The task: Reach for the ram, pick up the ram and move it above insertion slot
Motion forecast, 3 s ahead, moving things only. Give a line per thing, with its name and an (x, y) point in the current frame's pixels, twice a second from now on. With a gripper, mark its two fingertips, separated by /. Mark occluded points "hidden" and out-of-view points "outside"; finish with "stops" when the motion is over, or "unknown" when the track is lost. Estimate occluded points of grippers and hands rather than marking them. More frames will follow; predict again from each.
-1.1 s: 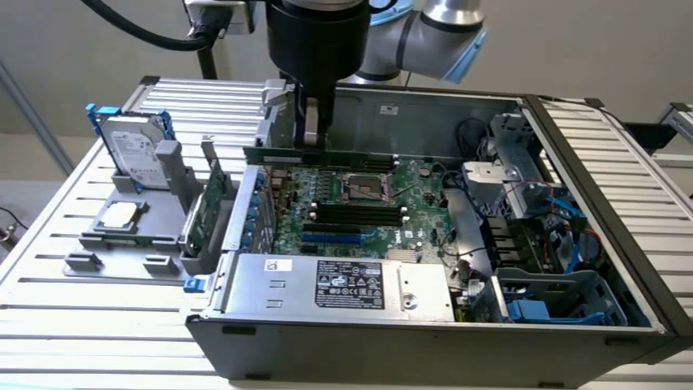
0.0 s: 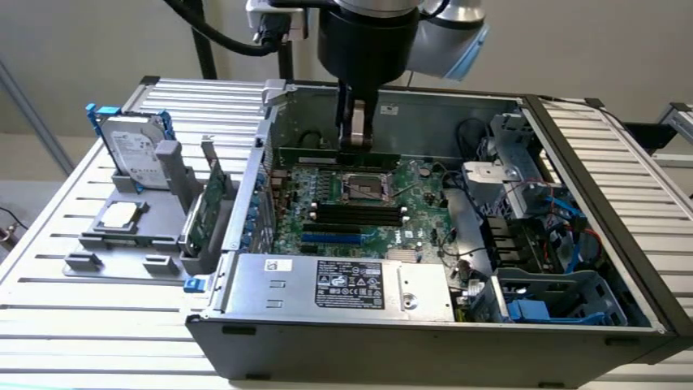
green RAM stick: (339, 159) (345, 156) (351, 152) (355, 148) (356, 146) stops
gripper: (350, 159)/(350, 161) (357, 155)/(358, 157) (362, 152)/(362, 154) (366, 149)/(366, 151) (366, 146)/(366, 147) stops

